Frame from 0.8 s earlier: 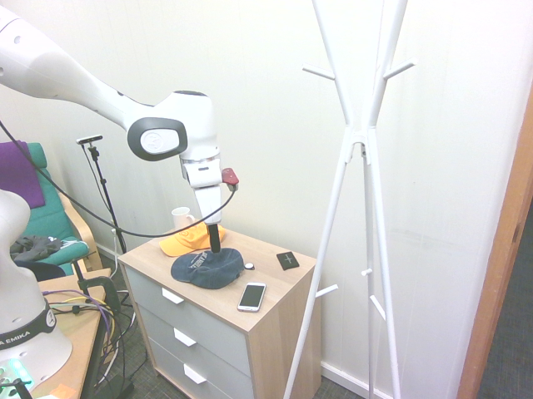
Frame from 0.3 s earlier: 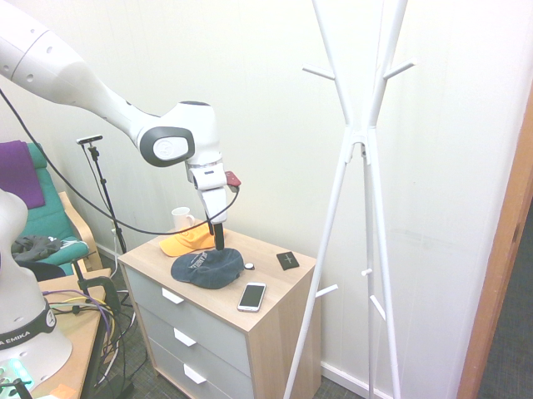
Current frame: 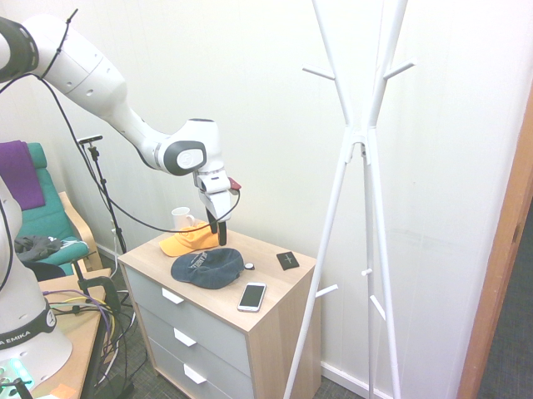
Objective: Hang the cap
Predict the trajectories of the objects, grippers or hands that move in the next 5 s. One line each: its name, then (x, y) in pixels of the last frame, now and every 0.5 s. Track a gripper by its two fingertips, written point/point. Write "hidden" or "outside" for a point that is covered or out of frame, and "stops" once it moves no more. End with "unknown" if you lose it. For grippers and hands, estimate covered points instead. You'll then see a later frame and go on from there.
dark blue baseball cap: (209, 268) (209, 268) (209, 268) (209, 268) (209, 268) (211, 264) (222, 227) (238, 140) (255, 70) (300, 113) (304, 121)
gripper: (222, 242)/(214, 232) (234, 260)/(225, 250) (235, 268)/(226, 258) (232, 268)/(224, 259) (229, 267)/(226, 263) (230, 262)/(230, 261) (221, 203)/(221, 203) (236, 87)/(236, 87) (254, 8)/(254, 8) (292, 47)/(292, 47) (282, 65)/(282, 66)

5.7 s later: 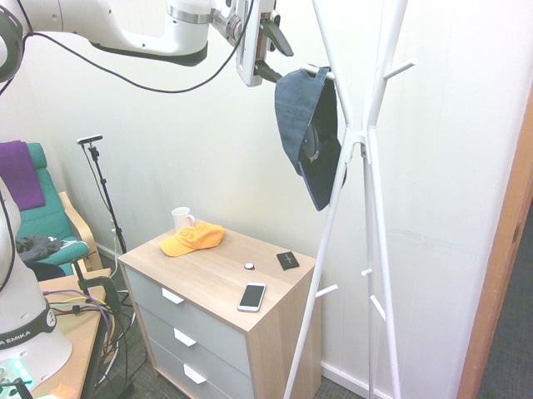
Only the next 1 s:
gripper: (285, 58)/(282, 78) (257, 70)/(248, 88) (251, 96)/(241, 99)

